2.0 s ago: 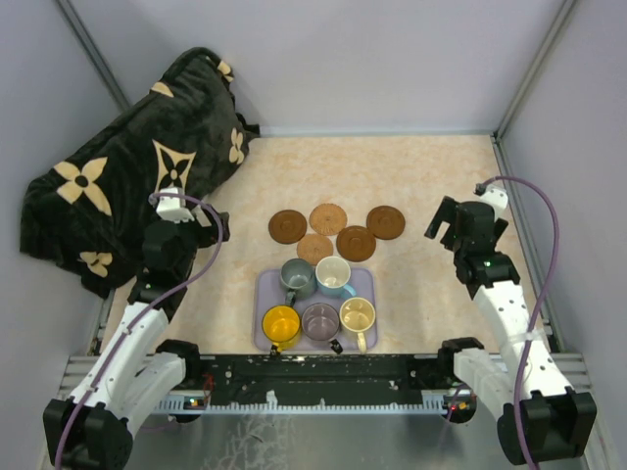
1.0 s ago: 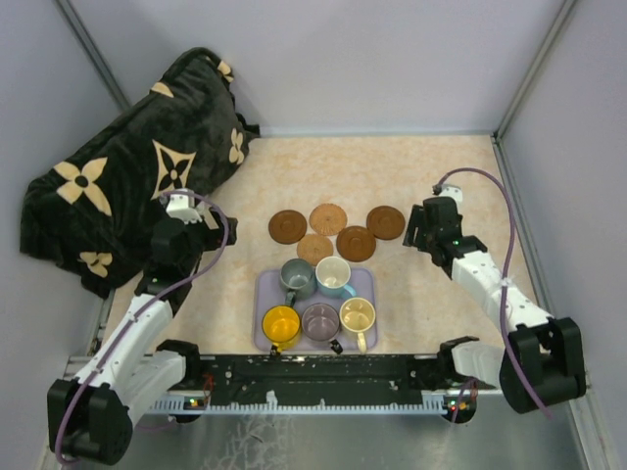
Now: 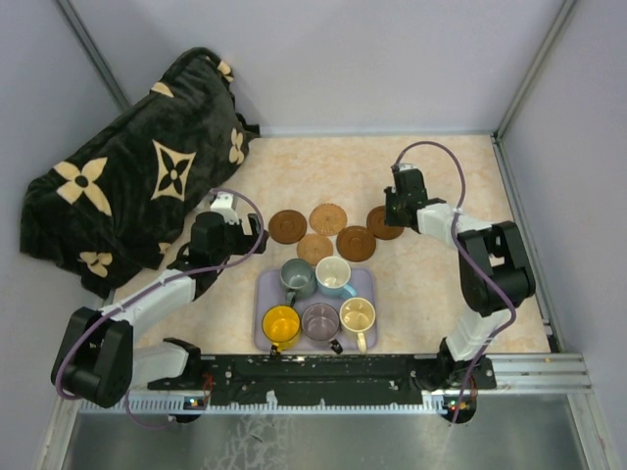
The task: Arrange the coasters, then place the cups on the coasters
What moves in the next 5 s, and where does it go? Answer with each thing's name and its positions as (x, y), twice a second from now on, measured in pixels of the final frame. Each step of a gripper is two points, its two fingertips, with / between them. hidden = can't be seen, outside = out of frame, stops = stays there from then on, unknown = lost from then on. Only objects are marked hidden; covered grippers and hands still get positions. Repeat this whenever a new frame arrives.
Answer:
dark brown wooden coaster: (386, 222) (386, 222) (408, 222) (422, 219) stops
dark brown wooden coaster: (356, 244) (356, 244) (356, 244) (356, 244) (356, 244) (356, 244) (356, 244) (357, 244) (373, 230) (381, 222) (382, 220)
robot's right gripper: (385, 219)/(388, 219) (388, 222)/(391, 222) (416, 220)/(419, 221) (427, 214)/(430, 214) (418, 207)/(424, 208) (369, 223)/(369, 223) (354, 239)/(355, 239) (360, 238)/(360, 238) (383, 222)/(383, 222) (385, 217)/(385, 217) (384, 213)/(384, 213)

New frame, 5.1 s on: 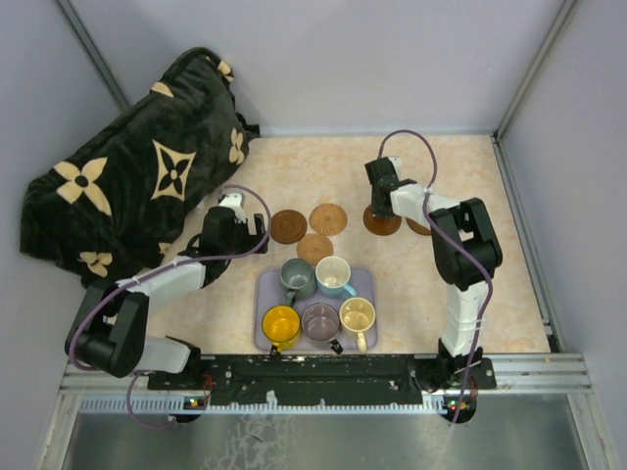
dark brown wooden coaster: (287, 226) (287, 226) (287, 226) (287, 226) (287, 226) (289, 225) (277, 222) (249, 218) stops
tan woven coaster: (315, 249) (315, 249) (315, 249) (315, 249) (315, 249) (315, 249) (315, 249) (313, 249) (301, 244) (279, 230) (295, 219)
robot's left gripper: (238, 236)/(267, 237) (237, 236)/(266, 237) (243, 227)/(272, 228) (251, 217)/(280, 219) (254, 223)/(282, 225) (262, 223)/(280, 225) (257, 220)/(274, 220) (226, 222)/(241, 219) stops
robot's right gripper: (384, 213)/(384, 213) (383, 213)/(383, 213) (351, 208)/(356, 207) (338, 219)/(342, 218) (341, 221)/(345, 220) (341, 220)/(346, 219) (336, 219)/(342, 218) (328, 229)/(333, 228) (314, 249)/(319, 247) (291, 234)/(296, 232) (304, 222)/(309, 221)

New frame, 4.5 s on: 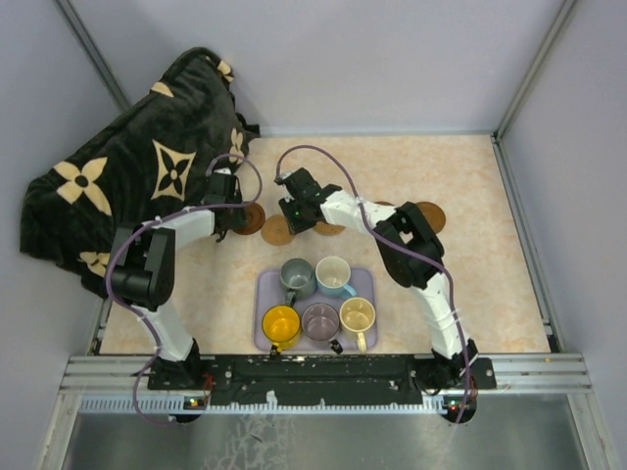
tan woven coaster: (328, 219) (338, 218) (344, 216) stops
tan woven coaster: (279, 230) (296, 218) (306, 211) (302, 214) (297, 216) stops
robot's left gripper: (229, 224)/(243, 221) (229, 225)/(243, 222) (230, 225)/(244, 222) (230, 225)/(244, 222) (231, 225)/(245, 222) (231, 224)/(246, 221) (233, 220)/(248, 217) (234, 215)/(249, 213) (230, 217)/(251, 213) (255, 208)/(273, 208) (278, 212)/(286, 214)
robot's right gripper: (291, 234)/(296, 232) (305, 222)/(310, 221) (320, 216)/(325, 215) (313, 219)/(318, 217) (306, 222)/(311, 219) (305, 221)/(312, 218) (315, 219)/(323, 215) (330, 219)/(337, 217) (340, 219)/(348, 217) (345, 223)/(352, 221) (345, 219)/(353, 217)

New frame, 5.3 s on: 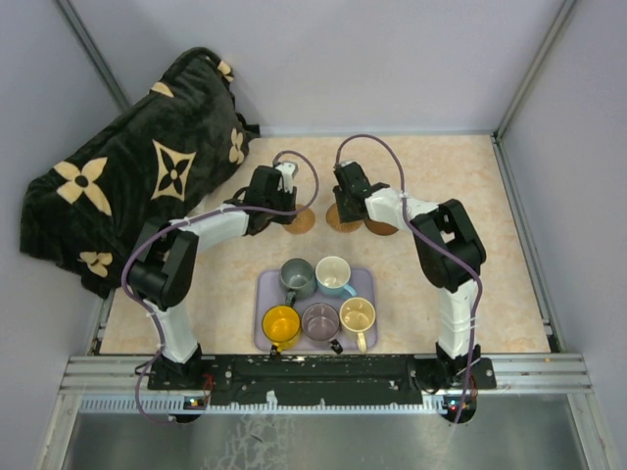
robot's left gripper: (291, 213)/(296, 215) (297, 222)/(302, 223) (299, 219)/(304, 220) (296, 217)/(303, 218) (296, 206)/(303, 208) (280, 210)/(291, 213) (264, 223)/(278, 225) (258, 227)/(273, 229) stops
robot's right gripper: (344, 218)/(351, 217) (342, 218)/(349, 217) (339, 218)/(345, 217) (338, 217)/(344, 215) (339, 208)/(346, 206) (377, 219)/(385, 218) (384, 230)/(392, 230) (385, 238)/(392, 238) (382, 240)/(390, 240) (381, 234)/(389, 234) (382, 233)/(389, 233)

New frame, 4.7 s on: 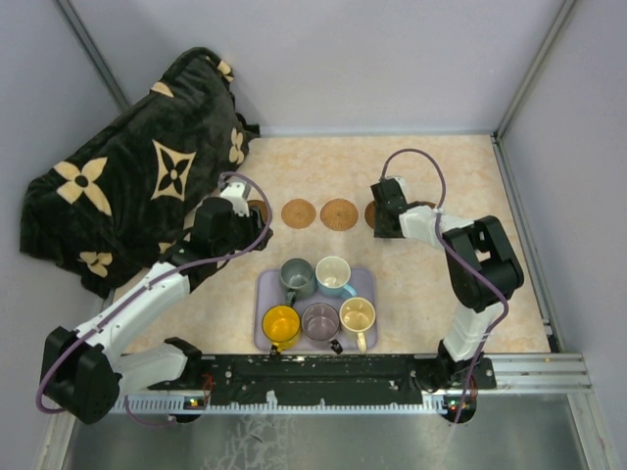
robot's left gripper: (257, 230)/(272, 232) (257, 232)/(272, 234) (259, 236)/(273, 238) (260, 237)/(275, 238) (260, 237)/(275, 239) (261, 238)/(275, 239) (260, 237)/(274, 238) (238, 231)/(267, 233) (225, 246)/(256, 247) (226, 261)/(255, 261) (235, 265)/(263, 266)
robot's right gripper: (381, 233)/(389, 233) (384, 236)/(391, 236) (418, 254)/(426, 255) (430, 253)/(438, 255) (426, 241)/(433, 243) (424, 234)/(432, 236) (422, 249)/(430, 252) (427, 236)/(443, 241) (424, 249)/(436, 252) (399, 267)/(411, 268) (366, 281)/(379, 278)

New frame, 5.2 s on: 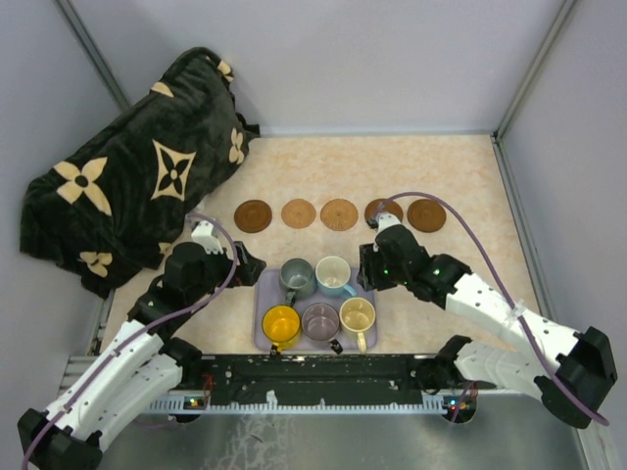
light blue mug with white inside: (334, 277) (334, 277) (334, 277) (334, 274) (340, 271) (351, 243) (396, 203) (432, 192) (436, 194) (433, 198) (434, 200)
robot's right gripper: (358, 278)/(370, 275) (344, 288)/(356, 283) (344, 294)/(355, 289) (344, 295)/(353, 290) (348, 292)/(351, 290) (359, 273)/(362, 271) (396, 228)/(400, 227) (429, 215)/(432, 215) (433, 214)/(437, 215) (430, 220)/(433, 220) (431, 220)/(435, 221)

